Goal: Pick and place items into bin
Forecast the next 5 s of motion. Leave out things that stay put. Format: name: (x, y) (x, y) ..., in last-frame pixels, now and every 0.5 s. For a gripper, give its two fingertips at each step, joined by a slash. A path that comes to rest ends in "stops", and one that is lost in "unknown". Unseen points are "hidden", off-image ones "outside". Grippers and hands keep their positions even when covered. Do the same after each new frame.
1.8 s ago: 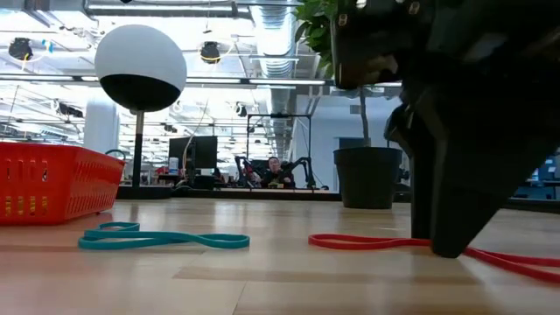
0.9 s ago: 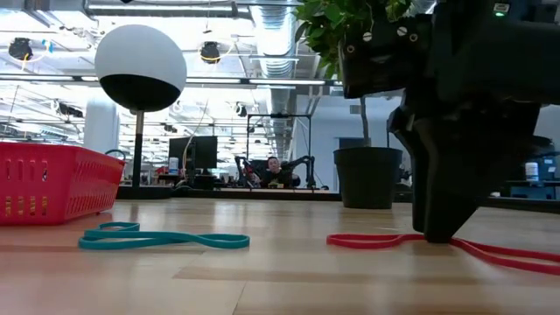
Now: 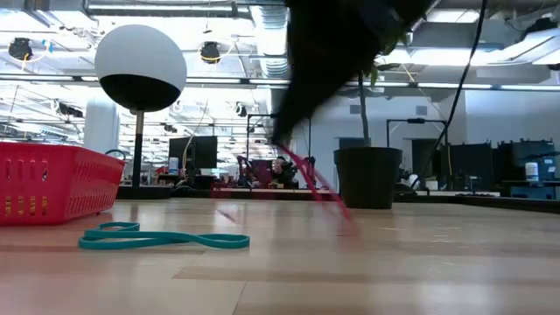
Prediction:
red rubber band: (282, 182) (56, 48) (46, 129) hidden hidden hidden hidden hidden hidden hidden hidden
robot's left gripper: outside outside outside outside outside outside (197, 182)/(193, 180) (168, 259)/(161, 263) (194, 203)/(194, 203) (110, 43)/(110, 43) (81, 155)/(83, 157)
robot's right gripper: (288, 158)/(288, 158) (80, 27)/(80, 27) (67, 87)/(73, 89) (82, 77)/(98, 84) (279, 89)/(277, 102) outside outside outside outside outside outside

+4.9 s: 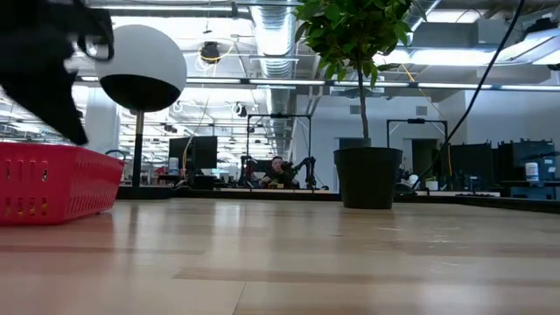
dark rubber band: (107, 164) (114, 164) (122, 164) (127, 165) (129, 165) (115, 163) (105, 161) (108, 163) (115, 166) (118, 163) (84, 154)
robot's left gripper: (87, 141)/(87, 141) (106, 169)/(111, 172) (129, 144)/(135, 145) (135, 142)/(141, 146) (140, 162)/(146, 165) (140, 159)/(144, 160) (100, 143)/(104, 144) (107, 127)/(112, 128) (108, 160)/(113, 163) (125, 156)/(126, 156) (105, 112)/(105, 112)

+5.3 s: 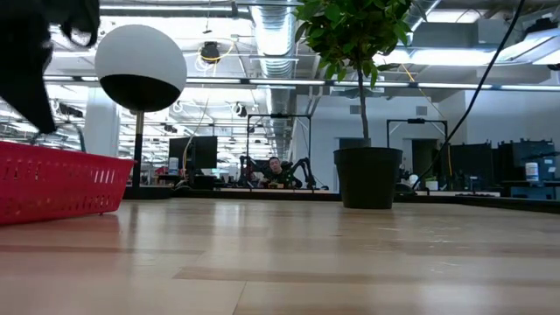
robot's left gripper: (54, 129)/(54, 129) (14, 167)/(13, 170) (54, 104)/(57, 106) (109, 16)/(110, 13) outside outside outside outside (130, 5)/outside (140, 20)/(135, 10) (150, 68)/(147, 59)
robot's right gripper: outside outside outside outside outside outside outside outside outside outside (495, 34)/(476, 46)

